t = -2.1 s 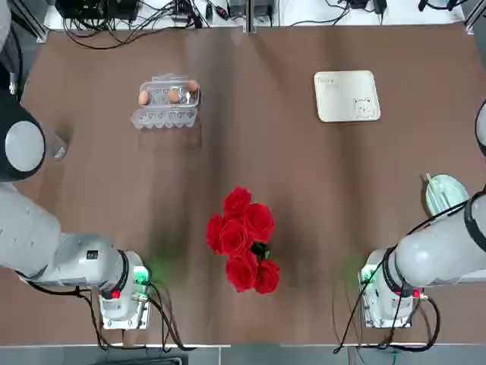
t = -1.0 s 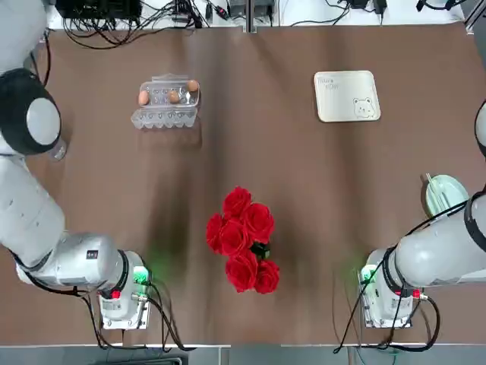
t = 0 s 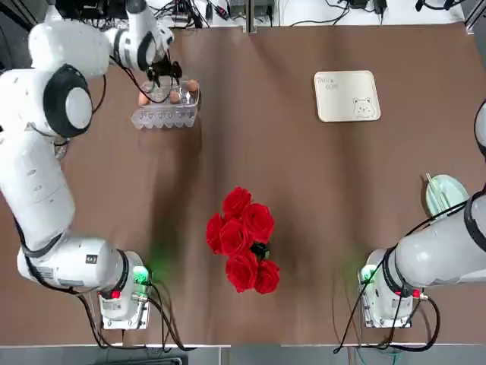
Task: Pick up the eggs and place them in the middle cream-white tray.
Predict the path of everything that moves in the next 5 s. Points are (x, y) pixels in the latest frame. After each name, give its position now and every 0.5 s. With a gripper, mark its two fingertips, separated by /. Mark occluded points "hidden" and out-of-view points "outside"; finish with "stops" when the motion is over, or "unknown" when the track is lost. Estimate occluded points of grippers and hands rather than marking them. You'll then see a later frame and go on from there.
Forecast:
brown egg: (174, 96) (174, 96) (172, 92) (185, 85) (224, 83) (246, 93) (260, 103) (260, 100) (260, 96) stops
left gripper: (159, 87)/(178, 84) (165, 97)/(182, 96) (166, 95)/(180, 94) (180, 88)/(194, 87) (219, 87)/(232, 84) (240, 97)/(253, 92) (254, 108)/(267, 101) (249, 100)/(265, 91) (222, 75)/(241, 66) (180, 65)/(199, 59) (175, 78)/(193, 71)
right gripper: (418, 11)/(446, 9) (418, 11)/(446, 9) (418, 11)/(446, 9) (418, 11)/(446, 9) (418, 11)/(446, 9) (417, 11)/(446, 9) (414, 11)/(442, 10) (396, 16)/(422, 13) (370, 24)/(393, 21) (325, 40)/(346, 41) (279, 78)/(300, 81)

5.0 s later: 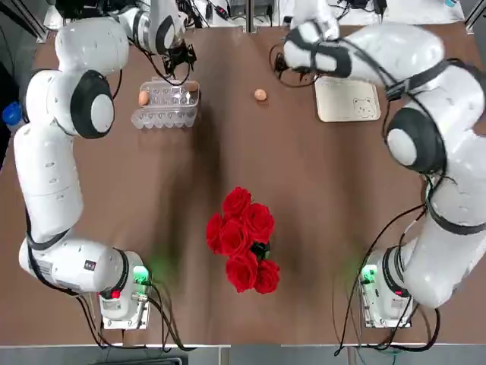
brown egg: (260, 95) (260, 95) (260, 95) (260, 95) hidden hidden hidden hidden hidden (277, 98) (325, 64)
brown egg: (193, 86) (193, 86) (193, 86) (192, 86) (191, 86) (189, 81) (187, 68) (187, 54) (188, 53) (195, 51) (229, 67)
left gripper: (175, 78)/(193, 71) (179, 88)/(194, 78) (181, 91)/(196, 81) (184, 92)/(196, 83) (186, 92)/(195, 83) (185, 87)/(193, 78) (182, 74)/(192, 65) (181, 60)/(192, 52) (183, 59)/(193, 51) (189, 57)/(200, 48) (223, 74)/(233, 64)
right gripper: (279, 78)/(300, 81) (263, 78)/(283, 82) (256, 80)/(275, 86) (253, 85)/(272, 93) (251, 91)/(269, 100) (251, 94)/(268, 103) (253, 95)/(267, 103) (254, 96)/(267, 103) (256, 95)/(268, 102) (271, 95)/(284, 100) (318, 64)/(333, 64)

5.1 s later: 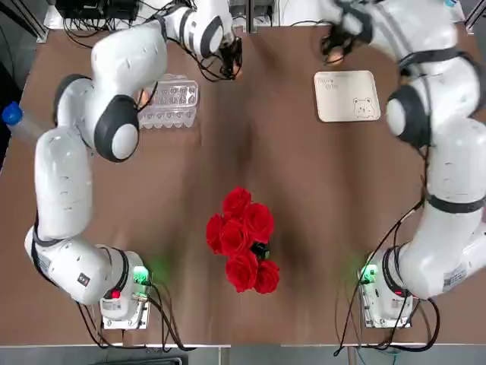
brown egg: (335, 58) (360, 66) (373, 75) (368, 82) (366, 88) (367, 90) hidden hidden hidden hidden hidden
brown egg: (235, 71) (251, 85) (260, 94) (262, 97) (265, 100) (266, 104) (267, 105) (267, 106) (267, 106) hidden hidden
left gripper: (230, 77)/(240, 67) (245, 91)/(254, 80) (254, 101)/(263, 89) (257, 103)/(265, 93) (259, 105)/(269, 91) (258, 102)/(270, 82) (228, 96)/(242, 79) (191, 90)/(207, 78) (154, 83)/(172, 76) (144, 89)/(161, 83) (142, 97)/(157, 92)
right gripper: (327, 58)/(343, 56) (352, 66)/(368, 65) (365, 75)/(381, 73) (361, 84)/(376, 81) (357, 84)/(374, 81) (355, 73)/(374, 70) (331, 74)/(350, 73) (300, 77)/(320, 80) (270, 81)/(289, 87) (261, 88)/(279, 95) (256, 96)/(275, 103)

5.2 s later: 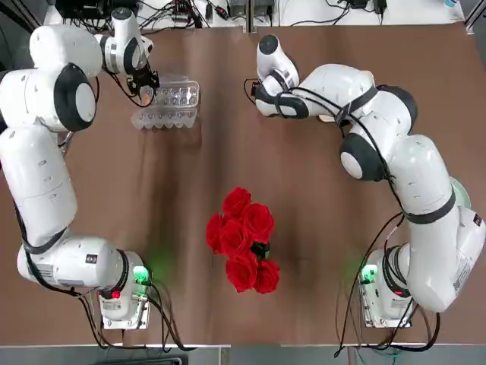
brown egg: hidden hidden hidden hidden hidden hidden hidden (340, 63) (350, 76) (355, 85) (355, 86)
brown egg: (146, 98) (144, 95) (143, 91) (144, 63) (165, 57) (179, 58) (192, 58) (214, 63) (246, 75) (267, 89) (268, 98)
left gripper: (141, 100)/(155, 95) (139, 97)/(152, 92) (138, 94)/(149, 90) (139, 67)/(150, 62) (159, 61)/(169, 54) (172, 61)/(182, 54) (186, 61)/(195, 54) (207, 67)/(216, 58) (240, 80)/(247, 69) (261, 94)/(267, 83) (262, 103)/(269, 92)
right gripper: (254, 99)/(273, 106) (255, 102)/(273, 108) (255, 104)/(273, 111) (257, 105)/(271, 110) (258, 105)/(271, 110) (285, 87)/(300, 90) (312, 69)/(328, 69) (332, 63)/(349, 62) (342, 77)/(358, 74) (348, 86)/(363, 83) (346, 88)/(363, 84)

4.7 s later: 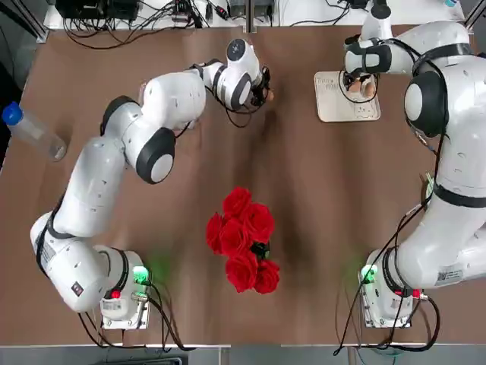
left gripper: (263, 101)/(269, 90) (262, 105)/(269, 93) (260, 98)/(269, 83) (249, 80)/(260, 62) (216, 38)/(229, 22) outside outside outside outside outside outside
right gripper: (347, 87)/(362, 84) (345, 88)/(363, 84) (345, 75)/(364, 70) (336, 59)/(356, 56) (294, 53)/(314, 58) (273, 77)/(292, 82) (268, 80)/(287, 86) (265, 83)/(283, 89) (264, 86)/(282, 93) stops

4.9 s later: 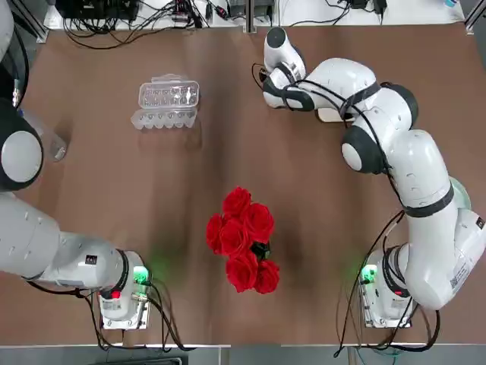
brown egg: hidden hidden (287, 91) (321, 65) (346, 75) (338, 84) (335, 88) (336, 90) (336, 96) (336, 100) (336, 102)
right gripper: (266, 89)/(279, 94) (266, 89)/(279, 94) (281, 90)/(295, 92) (314, 66)/(330, 64) (339, 77)/(353, 74) (331, 87)/(345, 84) (327, 88)/(342, 85) (328, 86)/(348, 83) (353, 54)/(374, 50) (393, 20)/(419, 16) (418, 9)/(449, 7)

